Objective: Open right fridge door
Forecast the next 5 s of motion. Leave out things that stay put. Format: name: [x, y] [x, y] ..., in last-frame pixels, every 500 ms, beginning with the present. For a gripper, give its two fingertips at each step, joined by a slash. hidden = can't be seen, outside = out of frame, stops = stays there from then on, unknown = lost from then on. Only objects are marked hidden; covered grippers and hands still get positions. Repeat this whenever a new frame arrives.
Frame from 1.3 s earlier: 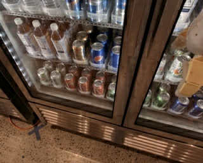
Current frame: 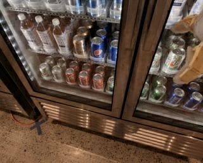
robot gripper: [171, 29]/[175, 81] [168, 24]/[174, 74] [165, 19]/[172, 68] [163, 16]/[171, 63] [163, 16]/[171, 63] [162, 17]/[171, 63] [162, 18]/[170, 63] [158, 20]/[167, 61] [150, 19]/[160, 57] [149, 20]/[155, 46] [148, 21]/[151, 34]

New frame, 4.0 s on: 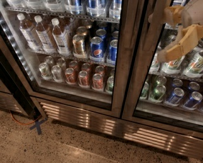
robot gripper: [150, 19]/[160, 57] [149, 20]/[155, 46] [148, 21]/[151, 34] [148, 21]/[151, 34] [149, 21]/[151, 32] [149, 20]/[151, 30] [148, 20]/[148, 28] [144, 21]/[143, 27] [135, 22]/[134, 25] [133, 23]/[132, 26] [128, 24]/[127, 27]

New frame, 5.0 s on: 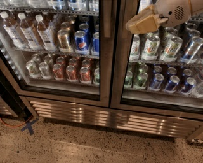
robot gripper: [128, 24]/[127, 27] [127, 23]/[126, 26] [126, 22]/[125, 26] [126, 19]/[125, 23] [129, 13]/[128, 17] [133, 6]/[132, 10] [136, 3]/[132, 19] [139, 2]/[128, 34] [137, 0]/[123, 36] [132, 0]/[119, 34] [128, 1]/[116, 32]

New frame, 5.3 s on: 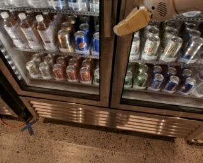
robot gripper: [126, 1]/[115, 30] [125, 7]/[117, 27] [123, 12]/[119, 24] [122, 16]/[121, 22] stops

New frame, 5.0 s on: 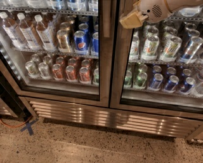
robot gripper: [122, 15]/[121, 21] [122, 15]/[121, 21] [123, 15]/[121, 21] [123, 15]/[122, 20] [124, 14]/[122, 19] [125, 13]/[123, 18] [125, 13]/[123, 18] [125, 12]/[124, 17] [126, 12]/[124, 16] stops

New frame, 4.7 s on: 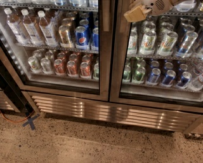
robot gripper: [126, 11]/[125, 15] [126, 11]/[125, 15] [126, 11]/[125, 14] [127, 9]/[124, 15] [127, 6]/[122, 18] [129, 0]/[119, 31] [129, 0]/[118, 34] [127, 0]/[116, 33] [124, 4]/[117, 24] [123, 7]/[119, 15] [124, 6]/[122, 10]

